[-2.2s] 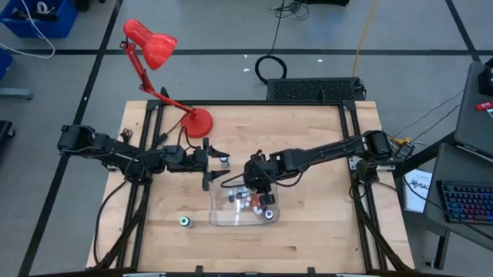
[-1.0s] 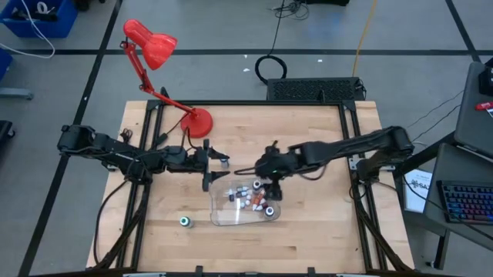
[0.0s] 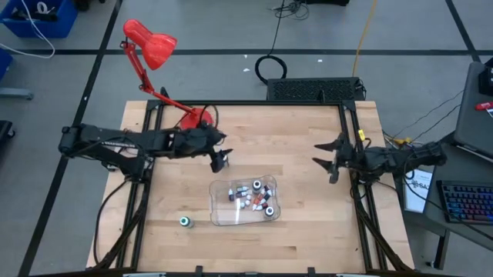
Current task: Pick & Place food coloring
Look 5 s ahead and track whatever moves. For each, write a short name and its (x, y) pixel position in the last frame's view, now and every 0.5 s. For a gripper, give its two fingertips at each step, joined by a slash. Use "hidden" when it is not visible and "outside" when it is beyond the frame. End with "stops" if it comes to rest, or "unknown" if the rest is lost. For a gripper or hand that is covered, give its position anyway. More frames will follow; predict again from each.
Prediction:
blue-capped food coloring bottle: (224, 161) (224, 161) (224, 161) hidden hidden hidden (226, 165) hidden hidden hidden (222, 209)
robot's left gripper: (228, 135)/(234, 148) (223, 144)/(229, 154) (218, 147)/(226, 156) (221, 153)/(229, 162) (222, 151)/(229, 161) (222, 151)/(228, 160) (224, 154)/(227, 158) (224, 185)/(226, 192) (225, 198)/(228, 203) (224, 194)/(231, 206) (188, 214)/(197, 231)

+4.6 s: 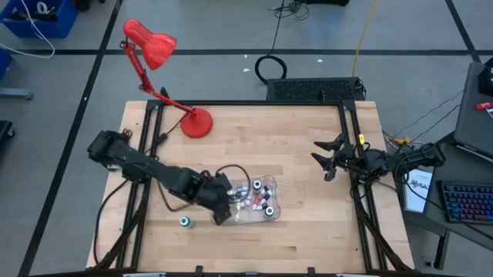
robot's left gripper: (223, 191)/(231, 206) (180, 217)/(191, 232) (179, 209)/(190, 221) (177, 213)/(187, 224) (184, 218)/(190, 226) (198, 226)/(199, 232) (226, 195)/(227, 202) (234, 198)/(235, 204) (230, 203)/(231, 210) (230, 205)/(231, 211) (238, 193)/(240, 214)

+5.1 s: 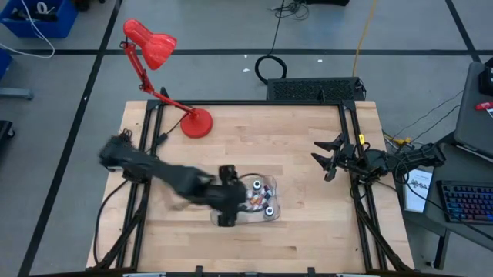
robot's left gripper: (242, 187)/(243, 210) (206, 150)/(209, 168) (196, 157)/(194, 175) (195, 152)/(197, 169) stops

